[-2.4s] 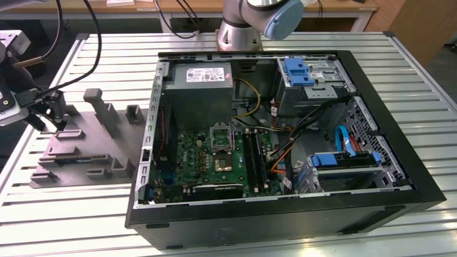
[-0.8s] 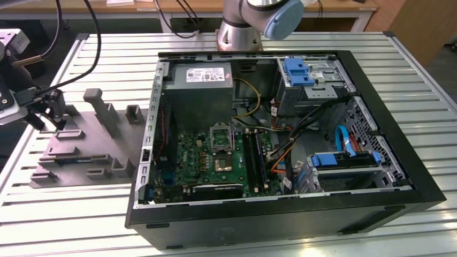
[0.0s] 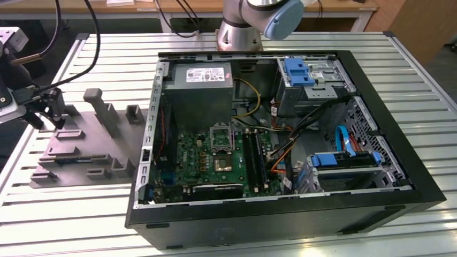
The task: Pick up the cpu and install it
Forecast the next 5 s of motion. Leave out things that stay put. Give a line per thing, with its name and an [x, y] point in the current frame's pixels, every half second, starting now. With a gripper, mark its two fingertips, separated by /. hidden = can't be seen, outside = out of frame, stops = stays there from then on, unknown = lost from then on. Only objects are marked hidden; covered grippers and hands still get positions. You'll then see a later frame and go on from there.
small square CPU chip: [49, 131] [48, 130] [47, 130] [47, 129] [46, 128] [46, 128] [45, 127] [44, 126] stops
gripper: [64, 130]/[46, 131] [64, 130]/[46, 131] [63, 129]/[45, 130] [63, 129]/[45, 130] [62, 128]/[44, 129] [61, 127]/[43, 128] [61, 127]/[43, 128] [60, 126]/[42, 127] stops

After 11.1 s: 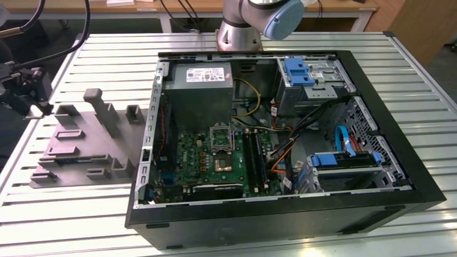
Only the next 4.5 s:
small square CPU chip: [34, 117] [33, 116] [33, 115] [32, 114] [31, 113] [30, 112] [29, 112] stops
gripper: [52, 117]/[33, 118] [51, 116]/[32, 117] [50, 115]/[31, 116] [49, 114]/[30, 115] [49, 114]/[29, 115] [48, 113]/[28, 114] [47, 112]/[28, 113] [46, 111]/[27, 112] stops

